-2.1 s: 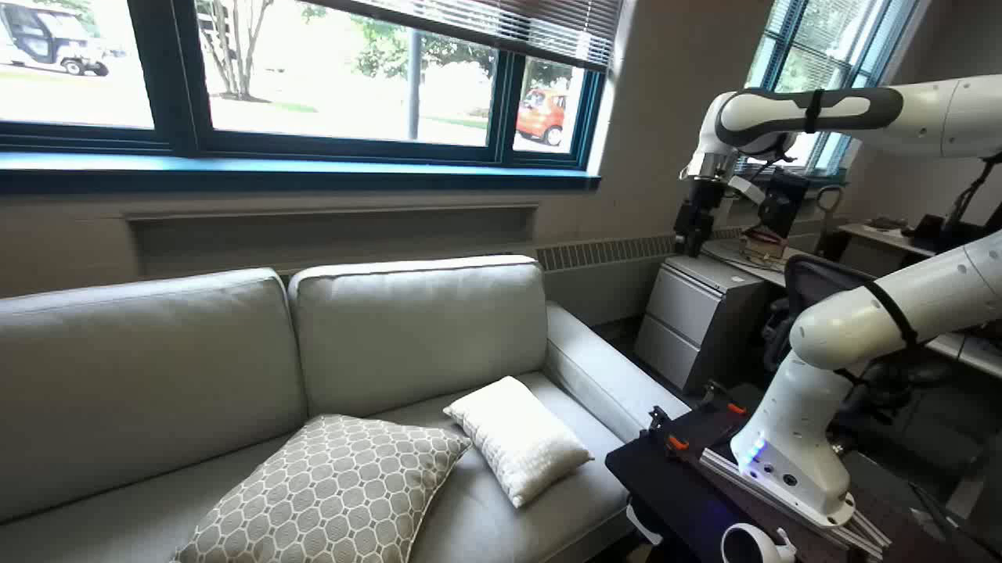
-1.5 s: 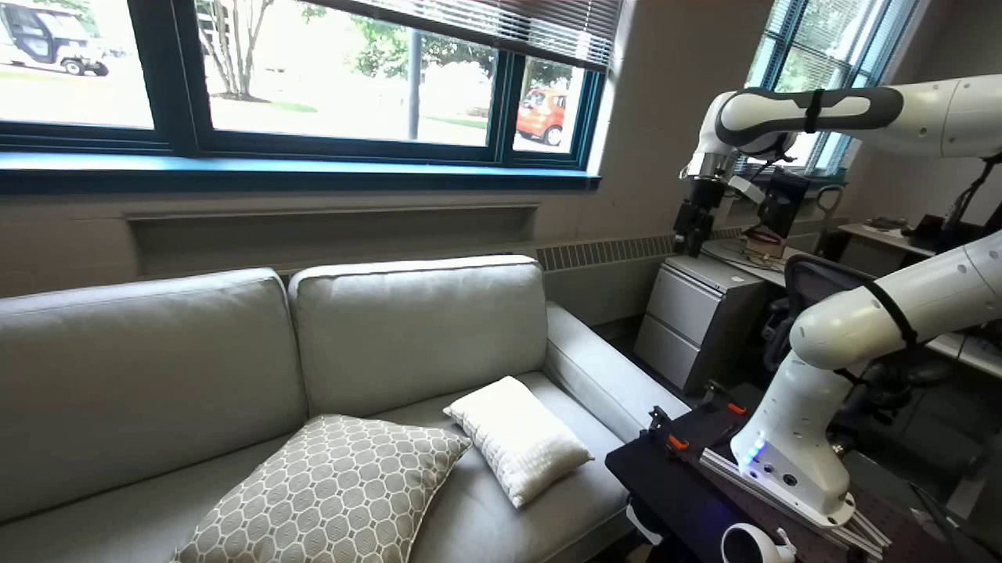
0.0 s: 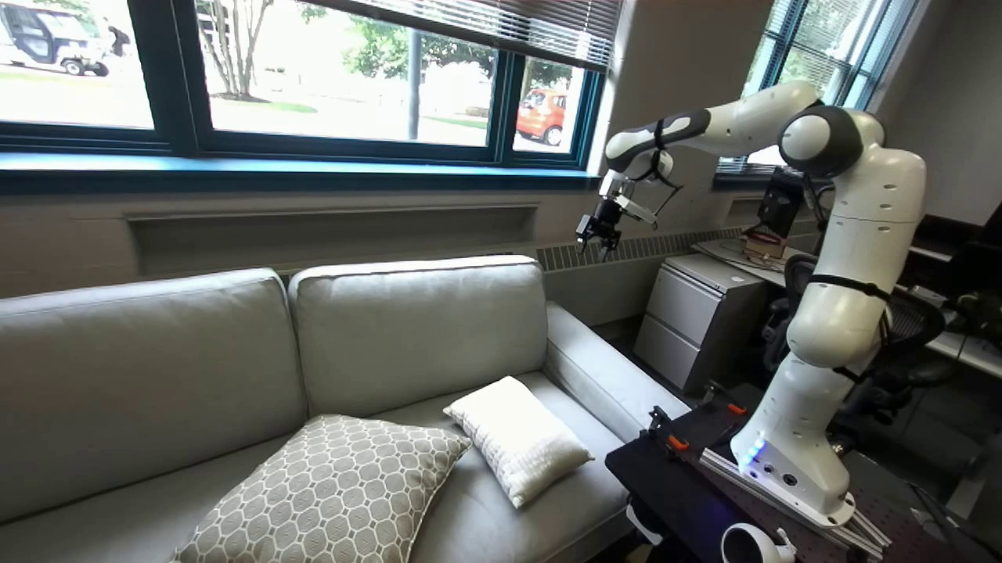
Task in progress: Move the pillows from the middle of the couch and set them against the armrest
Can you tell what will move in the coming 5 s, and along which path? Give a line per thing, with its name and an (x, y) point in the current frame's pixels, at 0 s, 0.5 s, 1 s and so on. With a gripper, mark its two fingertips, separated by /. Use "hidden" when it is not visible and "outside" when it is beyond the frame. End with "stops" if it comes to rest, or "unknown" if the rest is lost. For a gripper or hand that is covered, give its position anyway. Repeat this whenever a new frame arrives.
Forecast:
gripper: (601, 261)/(581, 253) (577, 284)/(557, 275) (562, 306)/(544, 297) (557, 327)/(538, 318) (556, 329)/(538, 320) (561, 341)/(543, 334) (551, 354)/(534, 346) (550, 353)/(533, 344) (542, 356)/(523, 348) (539, 363)/(517, 359) (537, 372)/(514, 367)

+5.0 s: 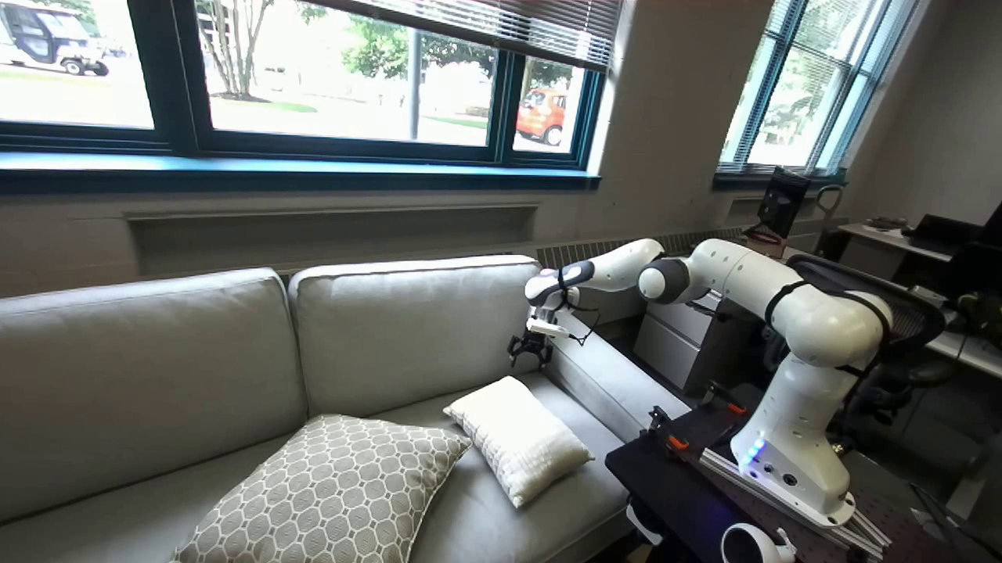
gripper: (537, 372)/(514, 367) (538, 379)/(514, 374) (535, 388)/(511, 385) (536, 401)/(512, 399) (530, 409)/(518, 409) (525, 409)/(523, 409) (529, 404)/(527, 405) (553, 393)/(539, 393) (553, 400)/(530, 394) (545, 413)/(521, 405) (560, 431)/(535, 424)

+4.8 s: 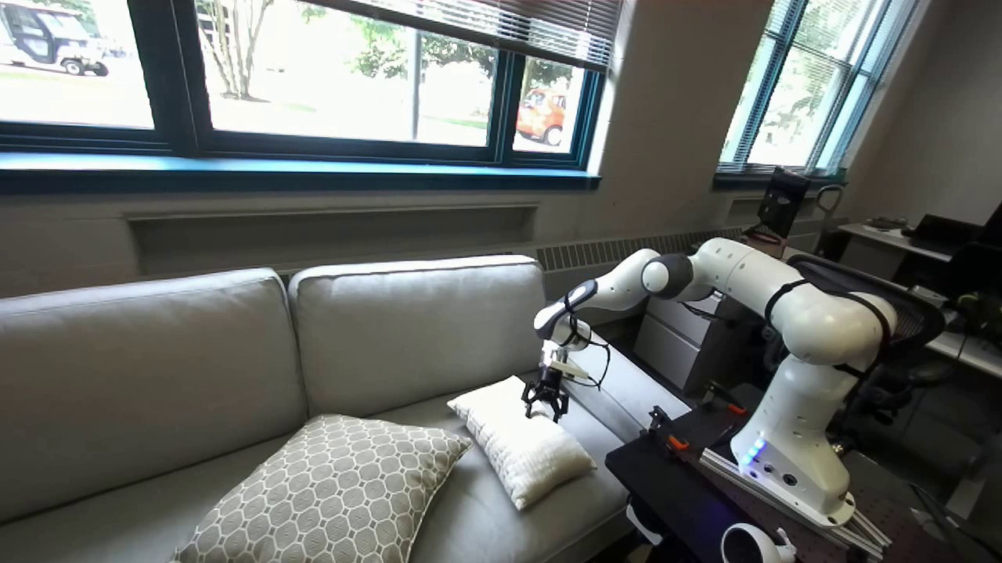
small white pillow: (521, 441) (524, 444) (519, 439) (514, 433) (515, 410) (534, 399) (555, 391) (570, 391) (579, 393) stops
gripper: (555, 426)/(530, 418) (559, 434)/(538, 429) (546, 432)/(539, 430) (534, 420)/(532, 420) (530, 386)/(528, 386) (550, 372)/(548, 372) (567, 364)/(565, 363) (584, 373)/(582, 372) (595, 377)/(593, 376) (594, 354)/(592, 353) (595, 335)/(593, 334)

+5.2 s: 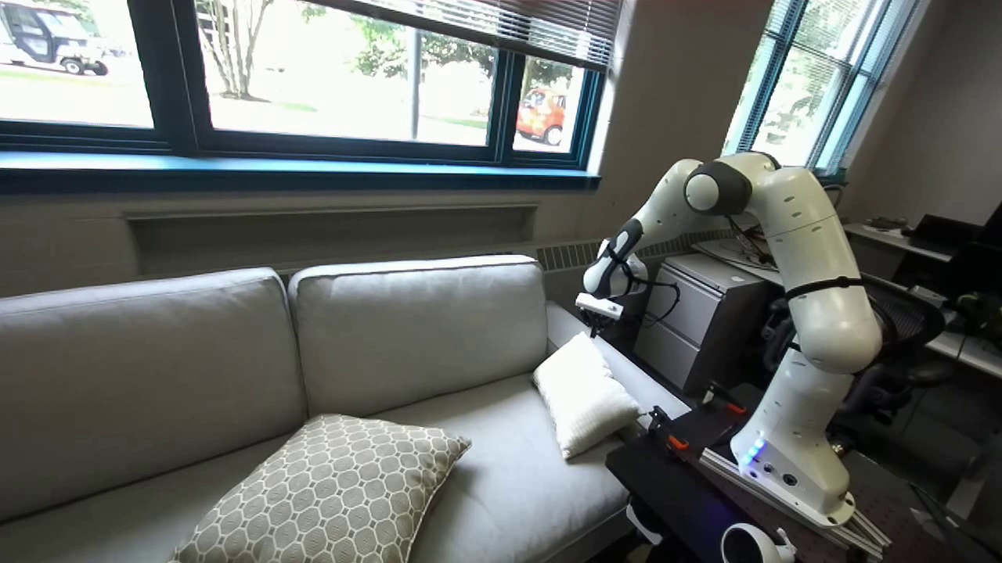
gripper: (594, 335)/(592, 335) (567, 340)/(553, 335) (551, 356)/(525, 348) (578, 396)/(552, 390) (603, 427)/(575, 421) (590, 395)/(565, 385) (603, 372)/(579, 362) (619, 375)/(595, 365) (611, 377)/(595, 372) (603, 377)/(601, 377) (598, 367)/(595, 367)

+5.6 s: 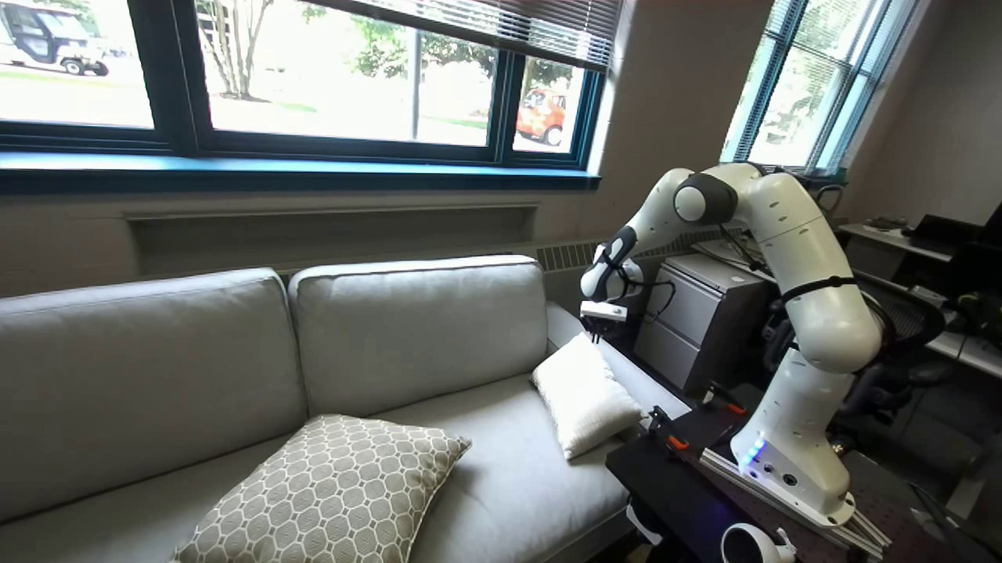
small white pillow: (584, 396) (584, 396) (584, 396) (584, 399) (584, 398) (583, 385) (581, 369) (586, 377) stops
gripper: (597, 341)/(594, 340) (612, 349)/(594, 347) (607, 352)/(583, 349) (595, 366)/(577, 363) (585, 361)/(579, 360) (573, 339)/(571, 339) (575, 322)/(573, 322) (589, 338)/(587, 338) (591, 349)/(590, 350) (591, 345)/(590, 346) (597, 342)/(583, 343)

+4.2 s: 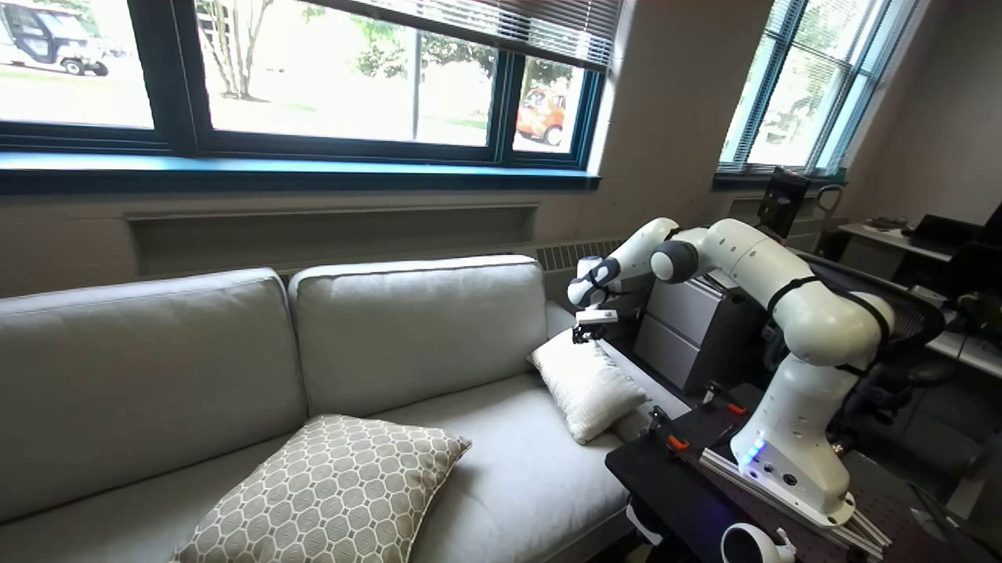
gripper: (591, 348)/(590, 348) (593, 344)/(587, 345) (600, 340)/(581, 341) (602, 330)/(578, 330) (577, 312)/(553, 310) (526, 312)/(504, 311) (497, 338)/(477, 336) (499, 381)/(479, 379) (490, 414)/(468, 408) (494, 440)/(472, 433) (476, 453)/(455, 441)

